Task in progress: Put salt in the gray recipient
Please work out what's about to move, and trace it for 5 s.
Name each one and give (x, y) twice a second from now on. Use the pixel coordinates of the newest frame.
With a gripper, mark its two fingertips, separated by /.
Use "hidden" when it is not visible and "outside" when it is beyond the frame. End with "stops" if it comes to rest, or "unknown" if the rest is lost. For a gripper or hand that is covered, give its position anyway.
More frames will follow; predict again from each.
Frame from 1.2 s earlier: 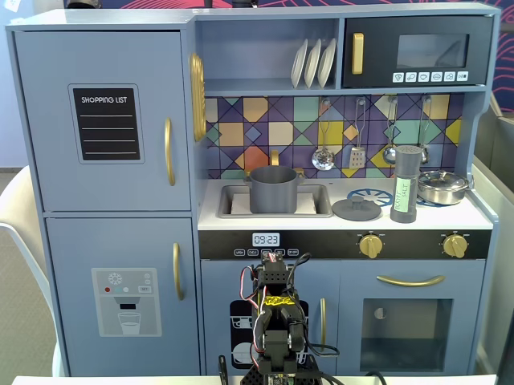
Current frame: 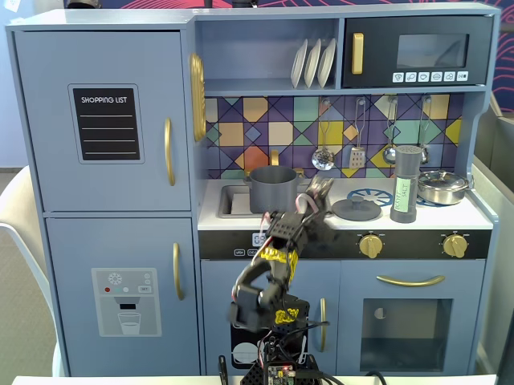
gray salt shaker with green label: (406, 184) (406, 184) (406, 184) (399, 180) (364, 156) (329, 132) (282, 125) (249, 125) (256, 134) (258, 134) (253, 128)
black robot gripper: (331, 230)/(337, 233) (374, 197)/(389, 200) (385, 188)/(411, 190) (390, 180)/(413, 186) (358, 150)/(375, 165) (325, 120)/(337, 144) (287, 116)/(286, 138) (259, 119)/(246, 138) (265, 127)/(250, 146) (267, 125)/(252, 145) (263, 123)/(248, 142)

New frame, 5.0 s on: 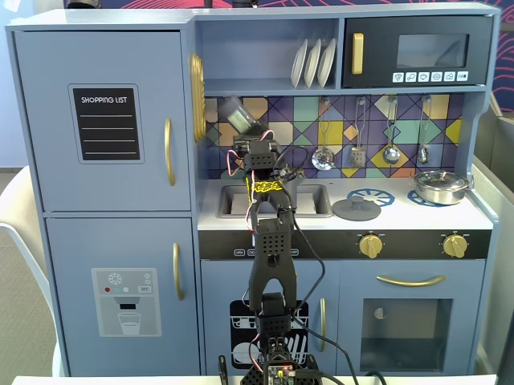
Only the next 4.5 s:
gray salt shaker with green label: (253, 128) (272, 125) (370, 131) (399, 165) (410, 181) stops
black robot gripper: (263, 123)/(248, 142) (279, 118)/(270, 136) (359, 128)/(379, 136) (391, 159)/(414, 165) (403, 174)/(428, 178) (402, 180)/(428, 184) (380, 195)/(402, 199) (298, 235)/(305, 237) (270, 269)/(275, 269) (270, 269)/(275, 269)

